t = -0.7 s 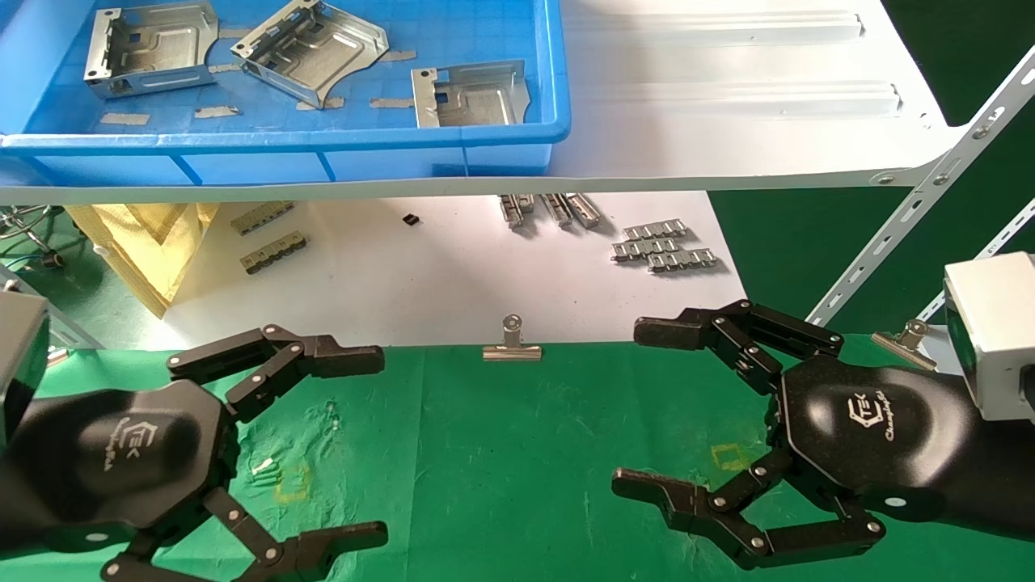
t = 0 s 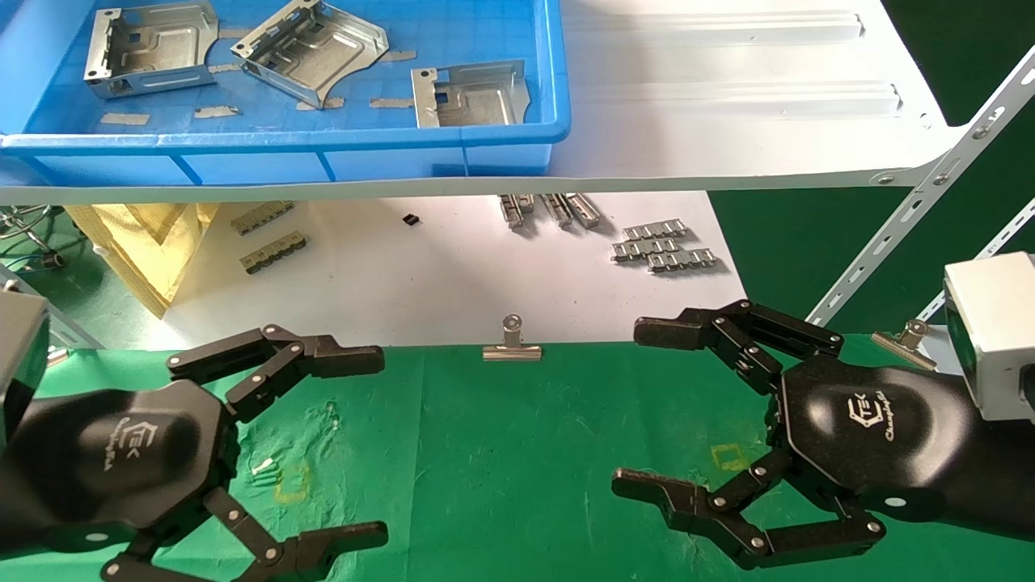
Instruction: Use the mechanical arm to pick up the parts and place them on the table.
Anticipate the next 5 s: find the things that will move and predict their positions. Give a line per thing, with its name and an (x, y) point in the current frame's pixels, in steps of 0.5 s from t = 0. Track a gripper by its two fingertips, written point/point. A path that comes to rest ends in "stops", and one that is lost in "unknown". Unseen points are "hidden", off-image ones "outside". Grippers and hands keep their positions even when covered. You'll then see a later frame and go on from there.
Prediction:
silver metal bracket: (312, 50) (312, 50) (312, 50) (312, 50) (312, 50) (312, 50) (312, 50) (312, 50) (312, 50) (312, 50) (314, 0)
robot's left gripper: (382, 511)/(378, 368) (382, 511)/(378, 368) (382, 511)/(378, 368) (382, 511)/(378, 368) (382, 476)/(376, 334) (378, 120)/(334, 32) (339, 6)/outside (299, 18)/outside (293, 28)/outside (288, 16)/(270, 4) outside
robot's right gripper: (624, 479)/(634, 327) (624, 479)/(634, 327) (621, 475)/(631, 330) (609, 450)/(618, 344) (599, 412)/(603, 373) (598, 396)/(599, 387) stops

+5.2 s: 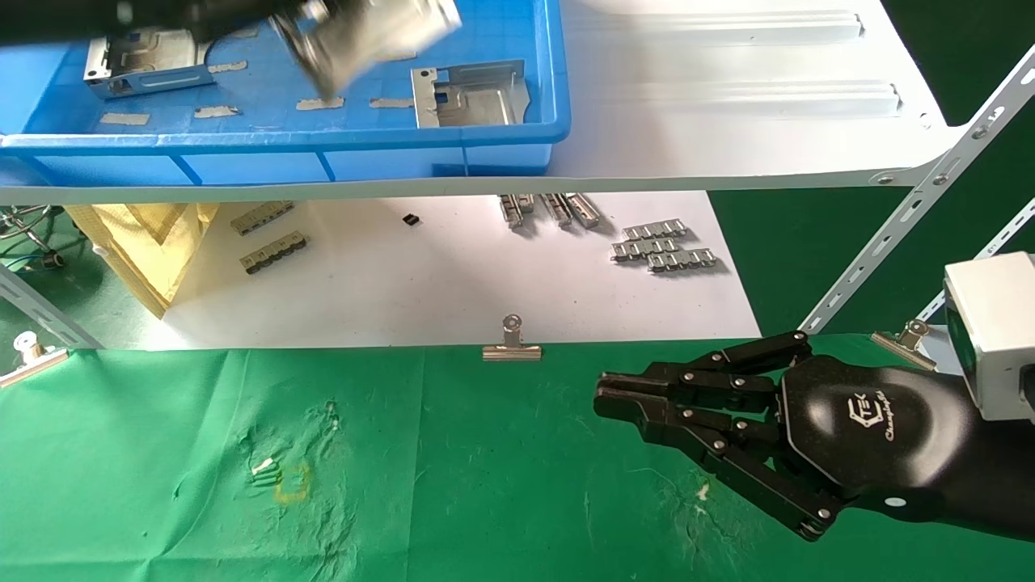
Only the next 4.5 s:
silver metal bracket: (365, 27) (356, 213) (291, 430) (289, 461) stops
robot's left gripper: outside (338, 155)/(335, 139) (309, 371)/(310, 359) (300, 424)/(303, 413) (302, 406)/(304, 388) (319, 346)/(308, 299) (320, 355)/(303, 284) (342, 367)/(324, 285) (361, 386)/(344, 294) (373, 428)/(361, 318)
robot's right gripper: (598, 397)/(599, 386) (599, 415)/(603, 370) (610, 454)/(619, 342) (622, 476)/(632, 329) stops

